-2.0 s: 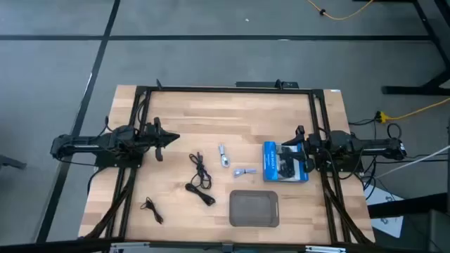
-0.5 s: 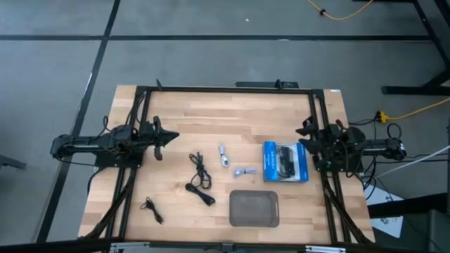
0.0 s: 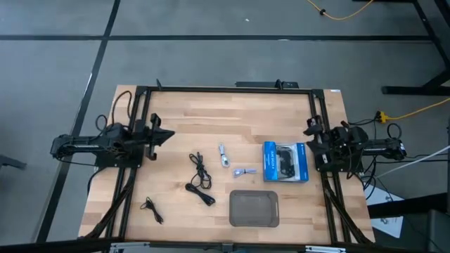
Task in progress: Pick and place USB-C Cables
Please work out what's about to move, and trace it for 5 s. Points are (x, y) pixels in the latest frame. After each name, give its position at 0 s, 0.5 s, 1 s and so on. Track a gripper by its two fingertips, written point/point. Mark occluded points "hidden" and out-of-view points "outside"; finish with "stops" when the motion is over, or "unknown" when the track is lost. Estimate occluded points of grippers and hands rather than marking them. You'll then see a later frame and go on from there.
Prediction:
robot's left gripper: (174, 133)/(174, 133) (175, 133)/(175, 133) (189, 136)/(189, 136) (189, 137)/(189, 137) (189, 137)/(189, 137) (189, 135)/(189, 135) stops
robot's right gripper: (308, 140)/(306, 131) (332, 154)/(330, 143) (304, 130)/(303, 121) (244, 144)/(244, 135) (221, 147)/(223, 140) (222, 151)/(228, 147) (217, 153)/(222, 150) (219, 156)/(224, 152) (223, 160)/(226, 157) (224, 154)/(224, 152) (240, 189)/(241, 187)

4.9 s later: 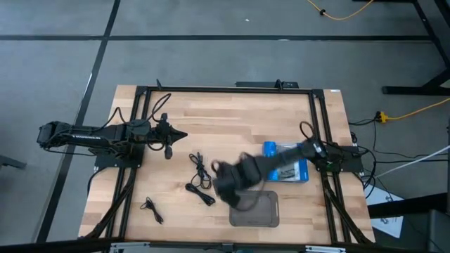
pale lavender coiled cable: hidden hidden (245, 172) hidden hidden (245, 172) (244, 171) (242, 168) (240, 164) (242, 171) (248, 185)
robot's right gripper: (234, 181)/(235, 179) (247, 206)/(248, 204) (241, 208)/(250, 196) (233, 181)/(238, 168) (244, 174)/(250, 163) (247, 170)/(252, 161) (250, 172)/(255, 165) (251, 173)/(255, 167) (250, 169)/(250, 169) (246, 167)/(246, 167) (261, 195)/(261, 195)

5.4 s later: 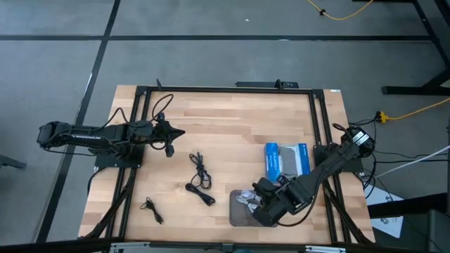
loosely looped black cable: (200, 171) (200, 171) (200, 171) (200, 171) (200, 171) (200, 171) (201, 166) (202, 162) (202, 161) (204, 157) (205, 157)
robot's right gripper: (262, 201)/(263, 200) (247, 187)/(249, 184) (193, 182)/(193, 179) (181, 183)/(181, 179) (194, 198)/(193, 195) (195, 201)/(196, 196) (201, 193)/(202, 188) (200, 186)/(201, 180) (205, 187)/(206, 182) (214, 173)/(215, 172) (242, 191)/(242, 189)

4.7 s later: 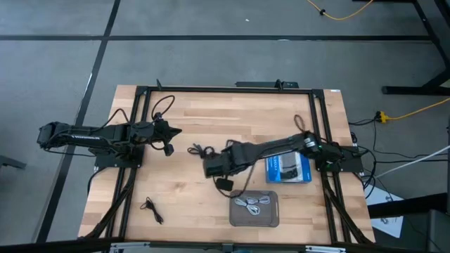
white coiled cable: (247, 206) hidden hidden hidden (245, 216) (245, 216) (245, 216) hidden hidden hidden hidden
loosely looped black cable: (205, 156) (205, 158) (205, 158) (205, 158) (205, 158) (211, 159) (228, 165) hidden hidden hidden hidden
robot's left gripper: (182, 131)/(182, 131) (181, 130)/(181, 130) (181, 130)/(181, 130) (181, 130)/(181, 130) (180, 130)/(180, 130) (180, 130)/(180, 130) (180, 129)/(180, 129) (180, 129)/(180, 129) (180, 129)/(180, 129) (180, 129)/(180, 129) (182, 167)/(182, 167)
robot's right gripper: (224, 168)/(224, 166) (251, 203)/(252, 201) (247, 204)/(252, 195) (222, 164)/(227, 156) (202, 162)/(205, 154) (214, 163)/(216, 159) (228, 163)/(228, 161) (245, 197)/(246, 195) (251, 209)/(255, 202) (246, 201)/(250, 192) (239, 188)/(243, 179)

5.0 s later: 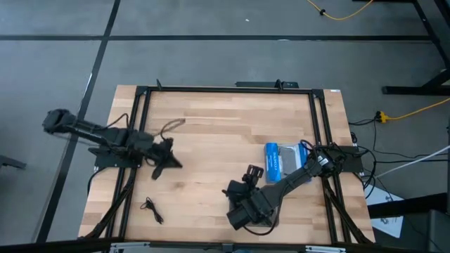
small thin black cable: (152, 210) hidden hidden hidden hidden hidden (199, 181) (207, 183) (212, 183) (215, 183) hidden
robot's left gripper: (182, 167)/(182, 167) (153, 201)/(153, 201) (152, 209)/(152, 209) (187, 183)/(187, 183) (181, 164)/(181, 164) (193, 177)/(193, 177) (185, 168)/(185, 168) (212, 171)/(212, 171) (192, 150)/(192, 150) (173, 151)/(173, 151) (179, 154)/(179, 154)
robot's right gripper: (239, 188)/(243, 179) (237, 184)/(241, 175) (237, 183)/(241, 175) (237, 184)/(240, 176) (236, 184)/(240, 176) (237, 184)/(240, 176) (236, 184)/(240, 176) (236, 184)/(240, 176) (232, 173)/(237, 165) (216, 160)/(219, 151) (213, 176)/(212, 168)

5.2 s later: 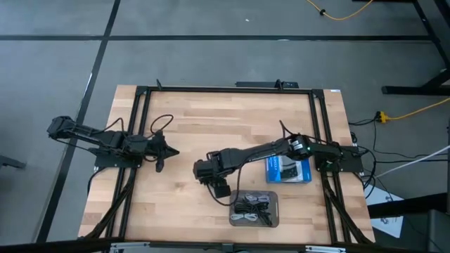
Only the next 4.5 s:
robot's right gripper: (214, 182)/(212, 174) (216, 179)/(215, 172) (230, 168)/(231, 167) (238, 183)/(238, 182) (253, 206)/(254, 203) (249, 202)/(252, 192) (257, 184)/(261, 174) (265, 182)/(263, 171) (277, 161)/(275, 151) (281, 160)/(279, 150)

